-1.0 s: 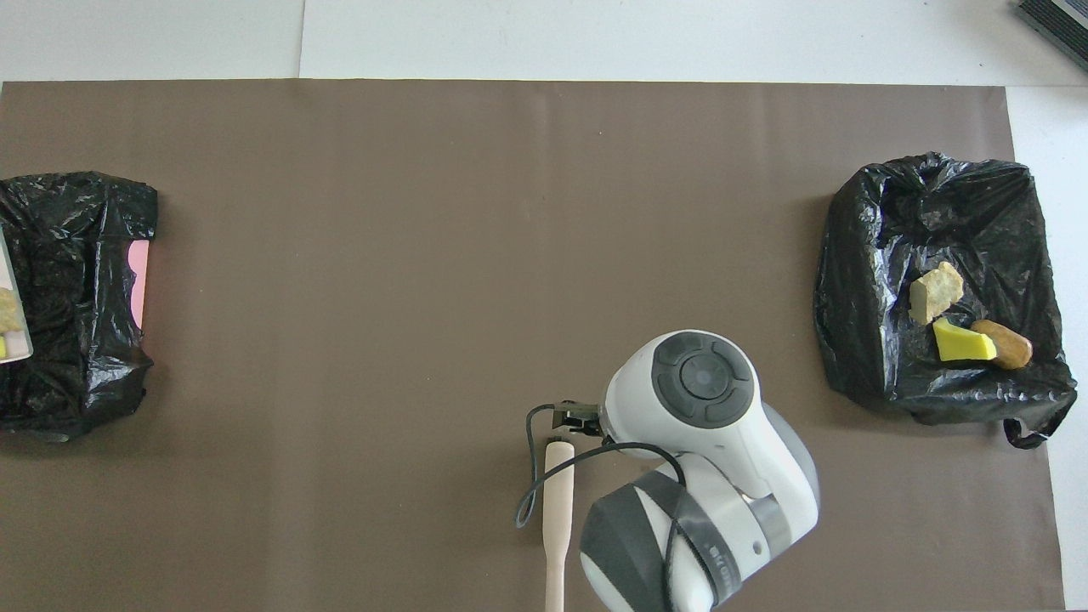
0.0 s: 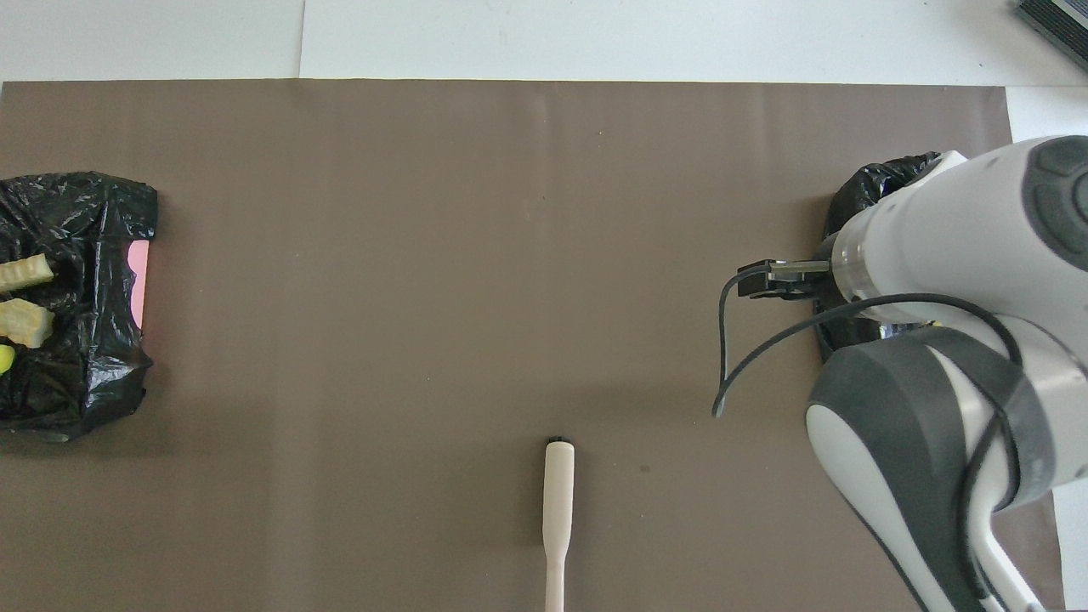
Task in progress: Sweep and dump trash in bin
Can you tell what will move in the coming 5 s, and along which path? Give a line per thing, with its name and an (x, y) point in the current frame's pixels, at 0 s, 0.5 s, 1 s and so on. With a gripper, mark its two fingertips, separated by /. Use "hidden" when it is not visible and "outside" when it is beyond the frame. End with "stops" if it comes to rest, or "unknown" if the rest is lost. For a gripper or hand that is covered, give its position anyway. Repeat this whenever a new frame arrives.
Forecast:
beige plastic dustpan: hidden hidden (86, 223) (271, 205) (407, 208) (468, 217) (540, 226) stops
elongated tan sponge piece: (20, 272) (24, 247) hidden hidden (24, 247) (24, 247) (24, 247) (24, 247) hidden hidden (24, 247)
robot's left gripper: outside outside outside (209, 292)/(187, 276) (403, 302)/(379, 297) (525, 302)/(503, 301) (549, 295)/(527, 295) (566, 283)/(503, 283) (434, 259)/(358, 251) (199, 276)/(106, 255) (22, 301)/outside
robot's right gripper: (906, 281)/(815, 276) (1023, 287)/(925, 272) outside/(1047, 297) (1061, 330)/(960, 317) outside/(992, 301) outside/(990, 289) (1074, 297)/(977, 283) stops

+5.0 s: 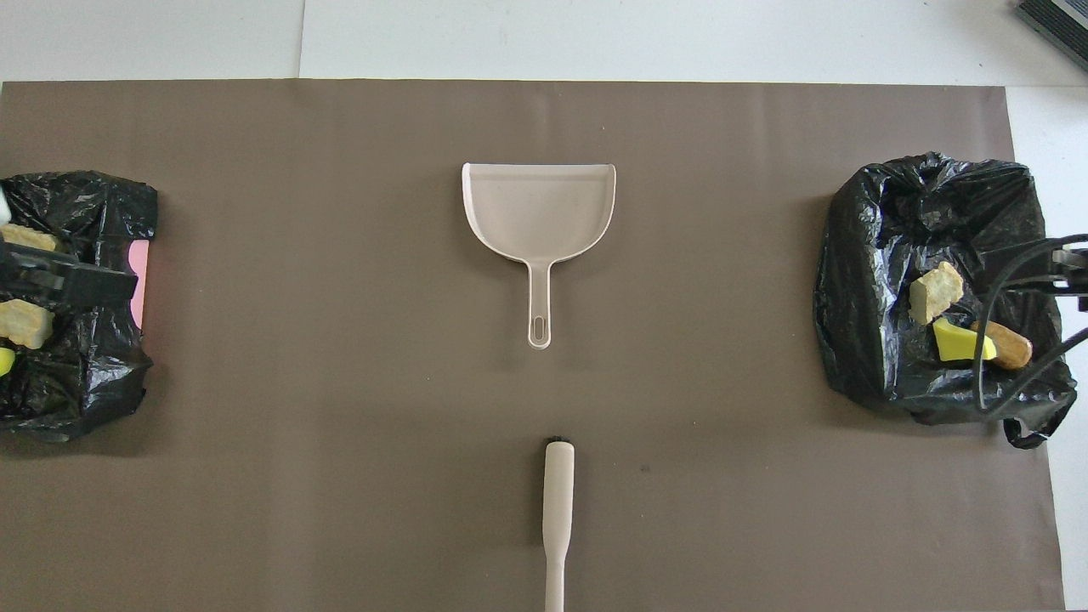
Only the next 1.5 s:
robot's left gripper: (24, 302)/outside (14, 278)/outside (24, 287)/outside (25, 290)/outside
robot's right gripper: (1072, 297)/(976, 283) (1063, 302)/(966, 290) (1054, 300)/(958, 297) (1054, 300)/(958, 298)

